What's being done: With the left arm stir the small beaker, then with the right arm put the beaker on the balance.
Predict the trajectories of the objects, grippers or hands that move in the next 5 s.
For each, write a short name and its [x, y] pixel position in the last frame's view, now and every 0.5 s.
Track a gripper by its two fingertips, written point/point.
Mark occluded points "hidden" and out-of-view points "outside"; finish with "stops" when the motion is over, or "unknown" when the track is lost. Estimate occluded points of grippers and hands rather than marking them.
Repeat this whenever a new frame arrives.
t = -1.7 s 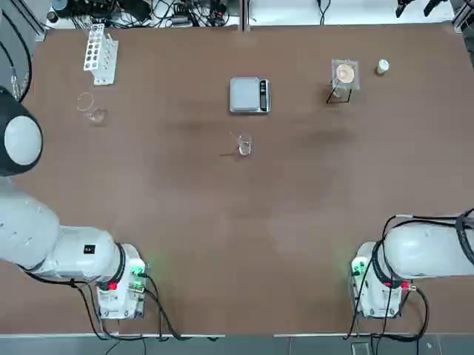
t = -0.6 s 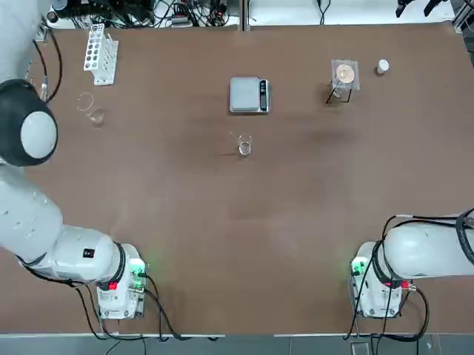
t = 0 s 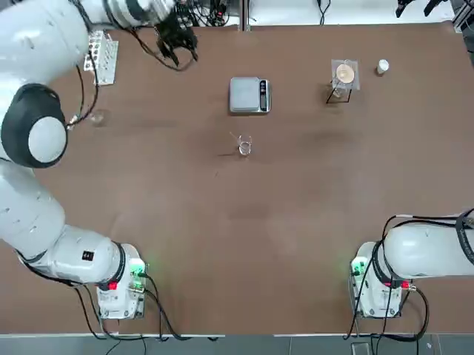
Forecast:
left gripper: [178, 65]/[196, 60] [204, 92]/[220, 87] [222, 114]/[236, 110] [227, 128]/[240, 125] [229, 138]/[241, 135] [229, 141]/[239, 138] [230, 140]/[238, 138] [231, 140]/[238, 138] [233, 140]/[238, 138] [235, 139]/[238, 138] [237, 139]/[240, 138]

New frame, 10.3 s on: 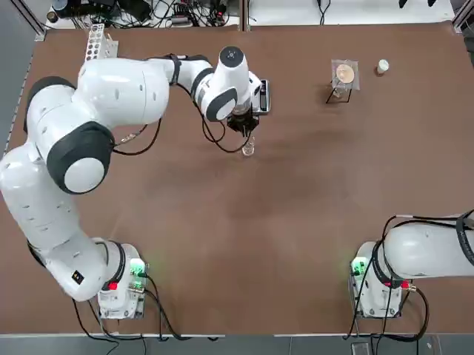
glass stirring rod: [247, 138] [247, 138] [248, 138] [248, 139] [247, 138] [246, 139] [247, 137] [247, 131] [246, 121] [220, 101] [195, 81]
left gripper: [244, 137]/[247, 137] [244, 136]/[248, 136] [245, 137]/[248, 137] [246, 138]/[249, 138] [245, 137]/[248, 137] [244, 138]/[247, 138] [244, 135]/[247, 135] [244, 129]/[248, 129] [243, 119]/[247, 119] [217, 99]/[221, 99] [191, 80]/[195, 79]

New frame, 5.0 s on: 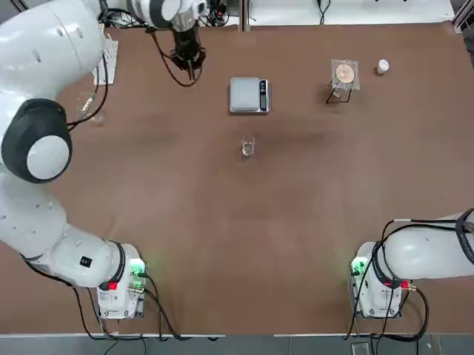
glass stirring rod: [195, 81] [153, 68] [104, 68] [90, 77] [76, 85] [70, 92] [76, 96] [82, 100] [87, 102] stops
left gripper: [191, 80]/[195, 79] [150, 67]/[153, 65] [100, 65]/[103, 63] [84, 73]/[87, 71] [69, 81]/[72, 78] [61, 88]/[64, 85] [67, 93]/[70, 90] [75, 95]/[77, 92] [79, 98]/[82, 95] [80, 98]/[84, 95] [74, 89]/[81, 85]
right gripper: outside outside [342, 0]/[333, 16] [325, 23]/[316, 40] [308, 46]/[298, 64] [296, 62]/[286, 81] [293, 69]/[284, 90] [287, 78]/[281, 102] [283, 93]/[277, 116] [276, 107]/[272, 131] [273, 119]/[269, 142]

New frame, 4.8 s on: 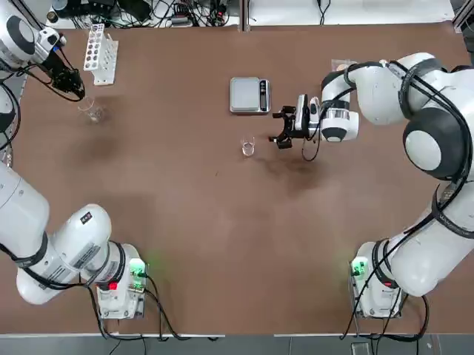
small glass beaker: [248, 145] [248, 145] [248, 145] [248, 145] [248, 145] [248, 145] [248, 145] [248, 145] [248, 144] [246, 139] [248, 122]
left gripper: [80, 98]/[84, 95] [65, 75]/[76, 71] [59, 43]/[78, 39] [57, 20]/[79, 15] outside outside outside outside outside outside outside
right gripper: [273, 115]/[269, 139] [273, 124]/[269, 147] [270, 127]/[267, 150] [264, 128]/[261, 151] [259, 133]/[256, 156] [256, 137]/[253, 160] [252, 137]/[249, 159] [249, 135]/[246, 158] [247, 137]/[245, 154] [244, 132]/[243, 147] [245, 115]/[243, 130]

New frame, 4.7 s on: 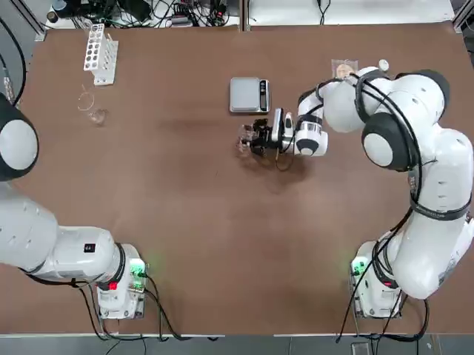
small glass beaker: [246, 135] [249, 114] [251, 92] [250, 86] stops
right gripper: [244, 128]/[242, 143] [246, 107]/[244, 122] [249, 86]/[246, 101] [248, 79]/[244, 93] [248, 77]/[244, 91] [249, 77]/[245, 91] [250, 75]/[247, 89] [256, 72]/[247, 92] [258, 78]/[249, 98] [264, 74]/[256, 93] [274, 55]/[266, 78]

